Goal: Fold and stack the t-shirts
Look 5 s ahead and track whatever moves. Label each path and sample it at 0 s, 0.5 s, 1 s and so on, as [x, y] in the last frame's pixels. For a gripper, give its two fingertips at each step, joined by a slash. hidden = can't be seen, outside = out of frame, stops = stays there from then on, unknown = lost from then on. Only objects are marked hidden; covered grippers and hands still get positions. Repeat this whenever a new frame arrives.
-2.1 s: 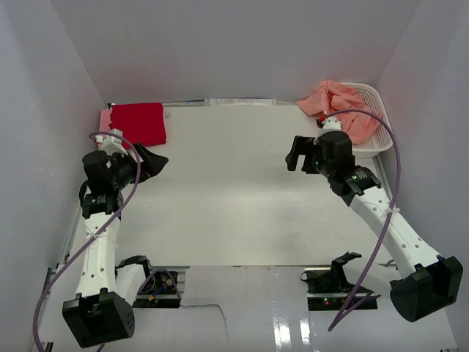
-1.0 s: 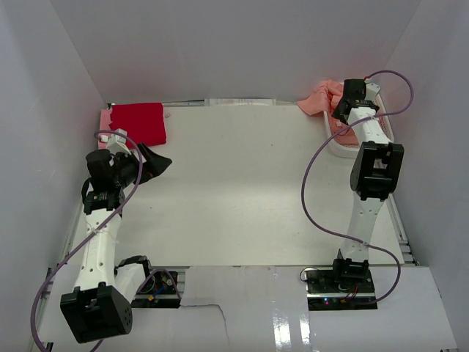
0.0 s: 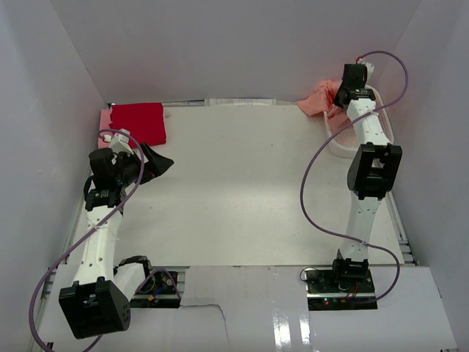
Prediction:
salmon pink t-shirt: [331, 103] [281, 123] [244, 176] [243, 193] [243, 193] [243, 193] [243, 192] [246, 186] [256, 174] stops
robot's left gripper: [156, 168]/[173, 161] [156, 168]/[173, 161] [156, 168]/[172, 161] [160, 181]/[175, 168] [161, 184]/[175, 170] [161, 185]/[176, 171] [161, 185]/[176, 171] [160, 185]/[176, 172] [161, 186]/[176, 173] [162, 188]/[176, 174] [163, 190]/[177, 175]
robot's right gripper: [341, 101]/[344, 102] [286, 76]/[289, 76] [277, 174]/[297, 175] [244, 181]/[259, 174] [242, 185]/[255, 178] [236, 193]/[246, 185] [238, 180]/[240, 179] [265, 137]/[265, 137] [253, 140]/[274, 136] [224, 154]/[239, 148] [215, 168]/[228, 162]

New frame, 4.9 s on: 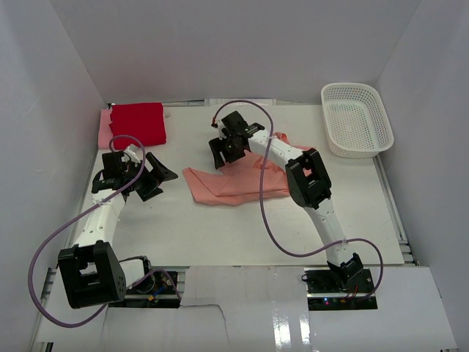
salmon pink t-shirt: [256, 174] [256, 174] [255, 172] [253, 170] [253, 171] [254, 171] [254, 172] [254, 172] [254, 172] [255, 172] [254, 165]
robot's left gripper: [163, 190]/[177, 175] [163, 190]/[177, 175] [164, 192]/[178, 177] [171, 189]/[181, 174] [186, 169]/[198, 156] [184, 158]/[192, 150] [188, 157]/[196, 149] [184, 161]/[192, 153] [187, 163]/[189, 161] [194, 159]/[194, 159] [179, 151]/[179, 151]
robot's right gripper: [216, 167]/[228, 161] [215, 170]/[225, 164] [223, 162]/[224, 162] [239, 135]/[240, 135] [235, 145]/[235, 144] [236, 148]/[236, 148] [236, 147]/[236, 147] [237, 149]/[237, 149] [237, 149]/[237, 149] [238, 151]/[238, 150] [258, 117]/[259, 116]

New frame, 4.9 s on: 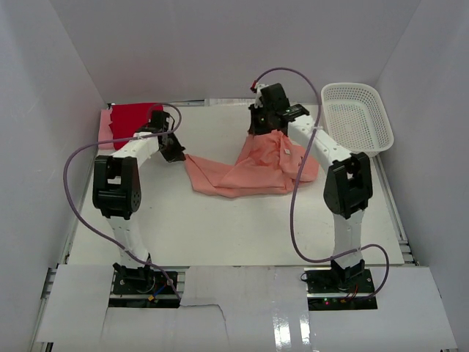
salmon pink t-shirt: [256, 168] [243, 149] [229, 198] [256, 224] [269, 236] [266, 230] [251, 199] [249, 126] [244, 133] [246, 165] [249, 180]
robot's left gripper: [184, 158]/[184, 158] [157, 120]/[157, 120] [123, 152]/[123, 152] [114, 178]/[114, 178] [64, 167]/[64, 167] [59, 164]/[59, 164] [147, 150]/[147, 150] [157, 80]/[157, 80] [156, 143]/[156, 143] [174, 204]/[174, 204] [158, 212]/[158, 212]
robot's right gripper: [250, 131]/[251, 131] [281, 101]/[282, 101] [335, 152]/[335, 152] [393, 191]/[394, 190] [430, 166]/[432, 165] [418, 146]/[419, 144] [309, 97]/[309, 97] [334, 37]/[335, 37] [316, 122]/[316, 122] [298, 221]/[298, 222] [301, 250]/[302, 250]

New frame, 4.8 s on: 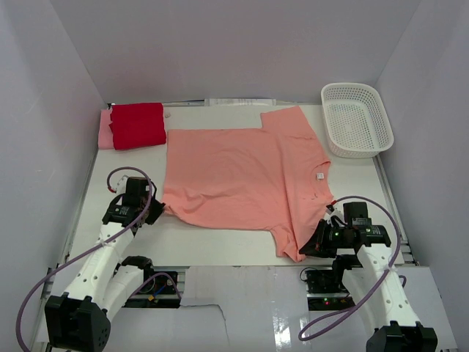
salmon pink t-shirt: [249, 180] [248, 180] [246, 180] [246, 180] [245, 178] [245, 175] [245, 172] [245, 169] stops
robot's left gripper: [162, 210]/[162, 210] [152, 210]/[152, 210] [145, 208]/[145, 208] [139, 200]/[139, 200] [141, 200]/[141, 200] [142, 199]/[142, 199] [143, 194]/[143, 194] [143, 185]/[143, 185] [145, 178]/[145, 178] [148, 175]/[148, 175] [148, 171]/[152, 165]
robot's right gripper: [300, 251]/[301, 251] [309, 232]/[310, 233] [316, 236]/[316, 236] [307, 237]/[308, 237] [308, 204]/[308, 205] [307, 191]/[307, 191] [307, 178]/[307, 178] [308, 165]/[309, 165] [309, 159]/[310, 159] [310, 158]/[310, 158] [301, 151]/[315, 154]

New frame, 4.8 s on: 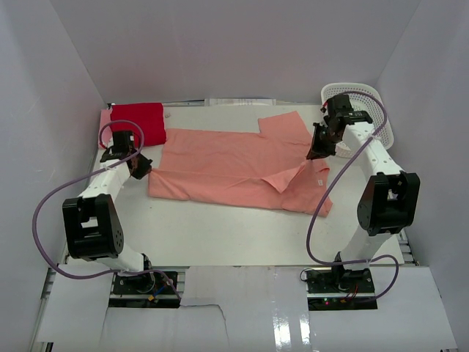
robot's left gripper: [149, 170]/[149, 170] [139, 165]/[152, 151] [147, 187]/[160, 174] [153, 187]/[164, 174] [152, 183]/[163, 170] [152, 184]/[163, 172] [156, 199]/[167, 186] [161, 200]/[166, 195] [164, 196]/[164, 195] [159, 199]/[161, 197] [151, 198]/[164, 187]
robot's right gripper: [308, 157]/[309, 158] [302, 149]/[321, 154] [307, 198]/[324, 202] [313, 204]/[329, 207] [323, 211]/[324, 211] [331, 212]/[332, 212] [332, 210]/[332, 210] [331, 210]/[332, 210] [334, 210]/[335, 210] [335, 206]/[345, 207] [317, 178]/[330, 181]

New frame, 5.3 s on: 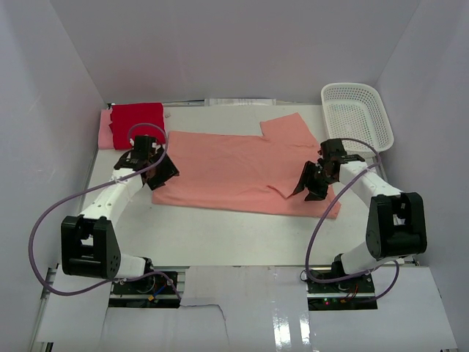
robot's left gripper: [164, 184]/[178, 174] [192, 184]/[207, 177] [191, 187]/[207, 180] [196, 193]/[212, 187] [195, 192]/[211, 186] [195, 192]/[211, 186] [195, 192]/[211, 186] [182, 160]/[199, 150] [165, 140]/[180, 130] [159, 135]/[174, 124] [159, 134]/[173, 124]
robot's right gripper: [294, 193]/[305, 198] [280, 188]/[290, 193] [276, 189]/[286, 194] [278, 190]/[288, 193] [281, 197]/[289, 198] [286, 195]/[287, 195] [266, 165]/[280, 167] [264, 126]/[282, 126] [289, 124]/[306, 124] [288, 113]/[304, 113] [292, 113]/[307, 113]

